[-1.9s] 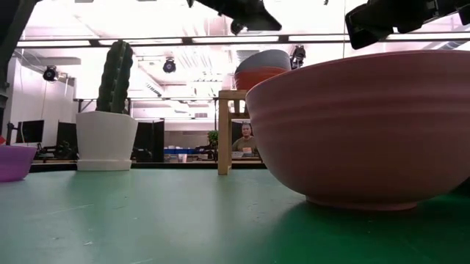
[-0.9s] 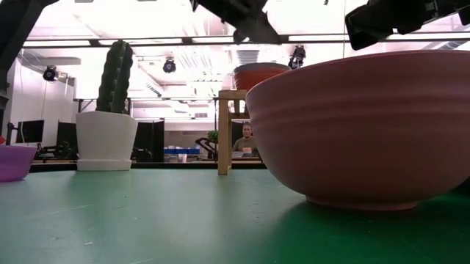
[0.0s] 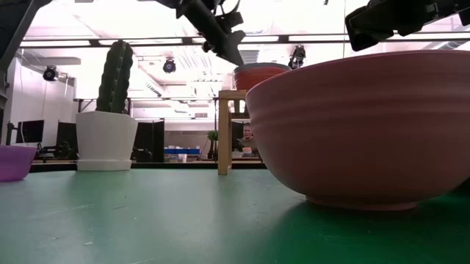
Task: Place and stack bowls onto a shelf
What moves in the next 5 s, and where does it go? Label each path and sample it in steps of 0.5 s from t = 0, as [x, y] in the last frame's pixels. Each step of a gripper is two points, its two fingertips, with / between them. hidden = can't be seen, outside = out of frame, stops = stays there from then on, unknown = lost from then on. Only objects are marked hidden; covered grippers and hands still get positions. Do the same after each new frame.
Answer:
robot's left gripper: [242, 64]/[242, 64] [236, 74]/[236, 74] [237, 75]/[237, 75] [239, 67]/[239, 67] [239, 71]/[239, 71] [241, 43]/[241, 43] outside [186, 8]/[186, 8] [181, 11]/[181, 11] stops
robot's right gripper: [350, 23]/[350, 23] [350, 23]/[350, 23] [350, 23]/[350, 23] [347, 28]/[347, 28] [347, 28]/[347, 28] [346, 26]/[346, 26] [335, 0]/[335, 1] [404, 68]/[404, 68] [423, 14]/[415, 28] outside outside

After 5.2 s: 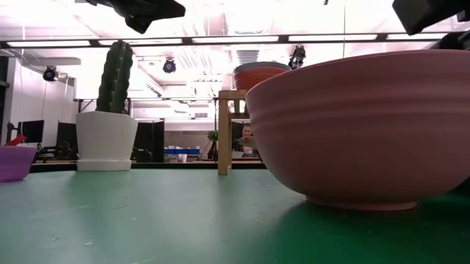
green bowl: hidden hidden [401, 39] [314, 14] [250, 5] [256, 25] [267, 45] [264, 46] [264, 48] [261, 56] [264, 61]
robot's left gripper: [183, 10]/[183, 10] [183, 8]/[183, 8] [185, 2]/[185, 2] outside [187, 2]/[187, 2] stops
robot's right gripper: outside outside [443, 10]/[443, 11] outside outside [265, 26]/[265, 26] [274, 42]/[274, 42] [271, 42]/[271, 42] [271, 42]/[271, 42] [266, 45]/[265, 46] [267, 48]/[266, 48]

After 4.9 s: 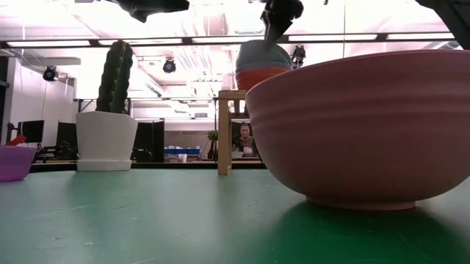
green bowl: [264, 61] [264, 61] [264, 61] [264, 62] [265, 63] [265, 64] [265, 66] [265, 69] stops
robot's right gripper: [267, 49]/[266, 50] [263, 29]/[262, 30] [233, 23]/[233, 23] [230, 49]/[230, 49] [230, 48]/[230, 48] [227, 49]/[227, 49] [239, 49]/[239, 49] [255, 45]/[255, 45] [262, 29]/[262, 29] [313, 31]/[313, 32] [460, 71]/[460, 72]

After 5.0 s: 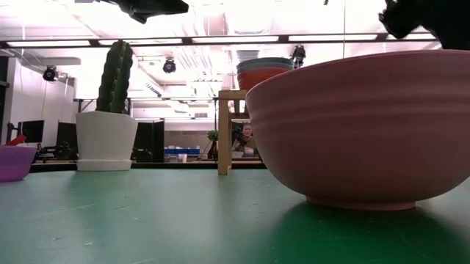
small orange bowl: hidden hidden hidden hidden [432, 58] [334, 18] [330, 50] hidden hidden hidden hidden
robot's left gripper: [186, 6]/[186, 6] [186, 6]/[186, 6] [186, 7]/[186, 7] [186, 7]/[186, 7] [186, 6]/[186, 6] [186, 6]/[186, 6] [186, 6]/[186, 6] [186, 7]/[186, 7] [186, 8]/[186, 8] [186, 9]/[186, 9] [183, 16]/[183, 16]
robot's right gripper: [460, 71]/[460, 72] outside outside outside [432, 24]/[432, 24] outside [333, 42]/[333, 42] [331, 75]/[331, 75] [324, 70]/[325, 72] [308, 34]/[308, 38] [299, 8]/[300, 10]

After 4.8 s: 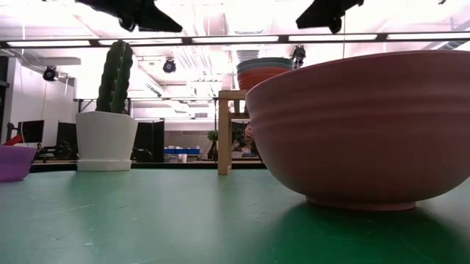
translucent purple bowl: [7, 164] [7, 164] [7, 164] [7, 164] [7, 164] [7, 164] [9, 164] [12, 164] [31, 150] [110, 84] [175, 33]
robot's left gripper: [180, 28]/[180, 28] [191, 21]/[191, 21] [187, 5]/[187, 5] [105, 55]/[105, 55] [34, 96]/[34, 96] outside/[1, 138] outside/[9, 155] [16, 150]/[25, 149] [15, 182]/[16, 182] [84, 118]/[84, 118] [173, 7]/[173, 7]
robot's right gripper: [297, 23]/[299, 26] outside outside [358, 8]/[355, 12] [361, 15]/[357, 18] [362, 23]/[359, 27] [358, 14]/[355, 18] [356, 10]/[353, 14] [353, 16]/[350, 20] [345, 21]/[342, 25] [323, 21]/[319, 26]

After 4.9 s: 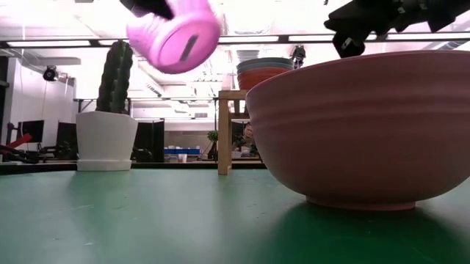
translucent purple bowl: [173, 32] [180, 39] [185, 44] [182, 46] [178, 48] [178, 48] [185, 43] [223, 40] [260, 38] [298, 36] [329, 54]
robot's left gripper: [167, 20]/[167, 20] [170, 14]/[170, 14] [174, 10]/[174, 10] [167, 7]/[167, 7] [163, 12]/[163, 12] [168, 6]/[168, 6] [171, 7]/[170, 5] [179, 16]/outside [171, 21]/[160, 5] outside [197, 10]/[190, 6]
robot's right gripper: [327, 19]/[324, 24] outside/[296, 6] outside/[246, 6] [227, 0]/[211, 12] outside/[209, 4] [218, 17]/[204, 26] [220, 8]/[219, 8] [221, 14]/[221, 14] [238, 39]/[238, 39] [304, 10]/[304, 10] [324, 41]/[324, 41]

